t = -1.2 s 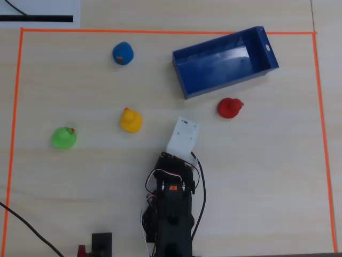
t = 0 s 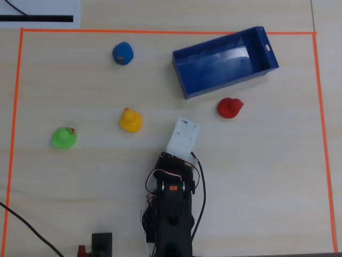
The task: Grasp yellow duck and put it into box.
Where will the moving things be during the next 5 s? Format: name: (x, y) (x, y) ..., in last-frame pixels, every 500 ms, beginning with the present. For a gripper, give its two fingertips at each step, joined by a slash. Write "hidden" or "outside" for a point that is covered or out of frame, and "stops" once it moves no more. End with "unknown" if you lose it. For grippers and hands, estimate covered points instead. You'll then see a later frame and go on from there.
yellow rubber duck: (131, 120) (131, 120) (131, 120) (131, 120) (131, 120) (131, 120) (131, 120) (134, 117) (156, 96) (203, 67) (208, 70)
black robot gripper: (172, 160)/(176, 161) (172, 158)/(177, 159) (173, 154)/(177, 156) (150, 138)/(164, 143) (127, 122)/(151, 130) (109, 111)/(141, 120) (109, 115)/(140, 124) (114, 115)/(141, 122) (145, 95)/(164, 103) (189, 64)/(209, 77) (174, 72)/(201, 86)

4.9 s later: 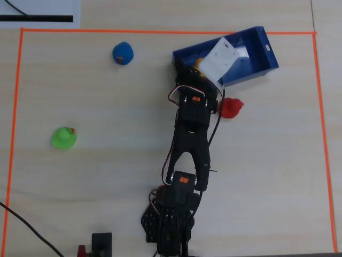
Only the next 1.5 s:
yellow rubber duck: (205, 70) (218, 73) stops
black robot gripper: (177, 60)/(208, 77) (161, 118)/(172, 124) (166, 156)/(171, 157) (166, 161)/(170, 161)

